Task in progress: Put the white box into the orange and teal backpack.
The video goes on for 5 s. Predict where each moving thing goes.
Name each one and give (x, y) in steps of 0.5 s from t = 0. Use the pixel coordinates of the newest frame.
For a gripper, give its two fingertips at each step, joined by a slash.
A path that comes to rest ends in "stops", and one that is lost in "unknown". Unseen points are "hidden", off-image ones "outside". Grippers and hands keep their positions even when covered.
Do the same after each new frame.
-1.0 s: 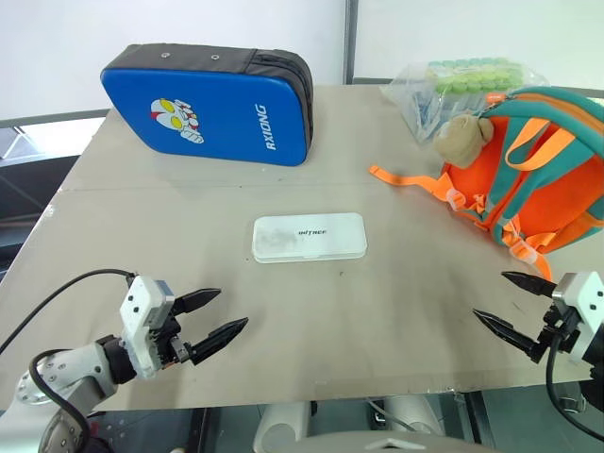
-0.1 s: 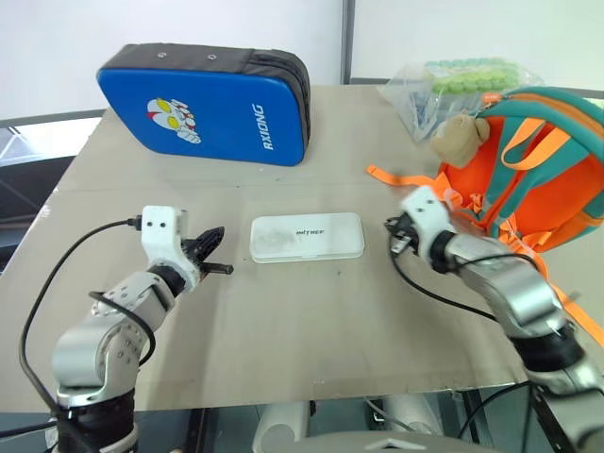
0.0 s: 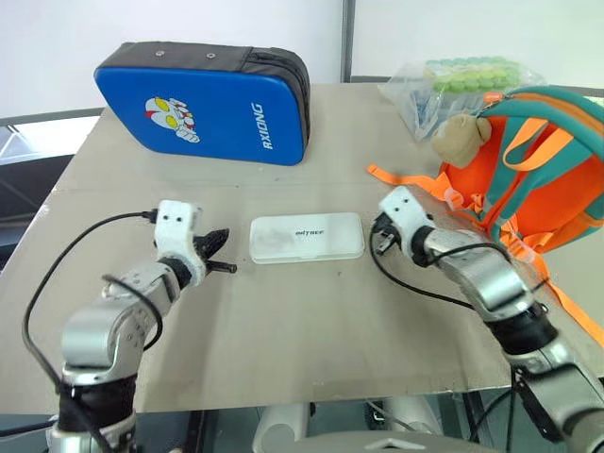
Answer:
white plastic box: (308, 237) (320, 258) (320, 258) (300, 257) (305, 250) (289, 193) (274, 136) (245, 122) (240, 158) (271, 180) (330, 172)
orange and teal backpack: (531, 170) (531, 170) (531, 170) (531, 170) (531, 170) (528, 162) (524, 155) (463, 161) (397, 174) (407, 177) (409, 178)
beige plush keychain: (461, 140) (461, 140) (461, 140) (461, 140) (461, 140) (459, 126) (457, 112) (394, 142) (327, 195) (342, 214) (335, 219)
left gripper: (227, 229)/(229, 232) (261, 273)/(263, 277) (231, 278)/(227, 281) (297, 252)/(290, 260) (293, 253)/(289, 258) (281, 200)/(278, 206) (268, 147)/(267, 155) (242, 135)/(241, 143) (236, 172)/(233, 176) (265, 199)/(257, 194) (333, 190)/(328, 181)
right gripper: (375, 223)/(373, 226) (379, 242)/(378, 245) (386, 243)/(385, 246) (359, 242)/(358, 245) (407, 220)/(394, 234) (423, 179)/(415, 188) (439, 137)/(435, 143) (401, 151)/(398, 155) (375, 204)/(372, 209) (384, 206)/(380, 210) (379, 206)/(376, 210)

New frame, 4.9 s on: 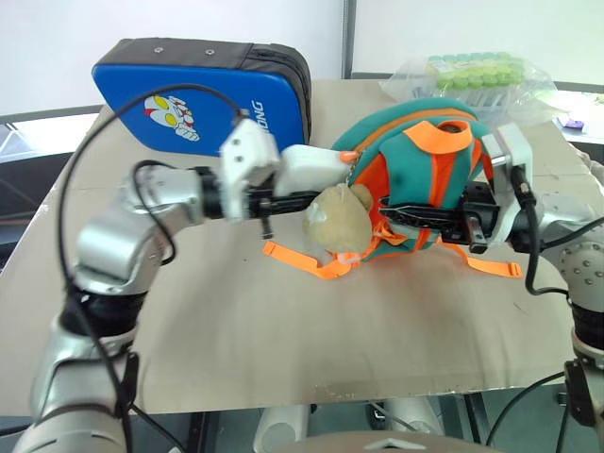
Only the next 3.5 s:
orange and teal backpack: (411, 177) (403, 179) (391, 174) (381, 169) (375, 162) (399, 154) (396, 160) (404, 172)
beige plush keychain: (338, 219) (326, 219) (337, 202) (349, 187) (289, 151) (292, 199) (294, 212) (306, 227)
left gripper: (326, 195)/(321, 185) (361, 170)/(358, 163) (351, 186)/(347, 181) (347, 198)/(342, 195) (277, 155)/(277, 160) (283, 202)/(282, 206) (286, 216)/(286, 220) (267, 228)/(287, 246)
right gripper: (381, 207)/(378, 210) (370, 205)/(366, 209) (366, 195)/(364, 199) (366, 187)/(364, 192) (406, 142)/(403, 146) (451, 135)/(449, 139) (430, 165)/(428, 169) (466, 200)/(441, 230)

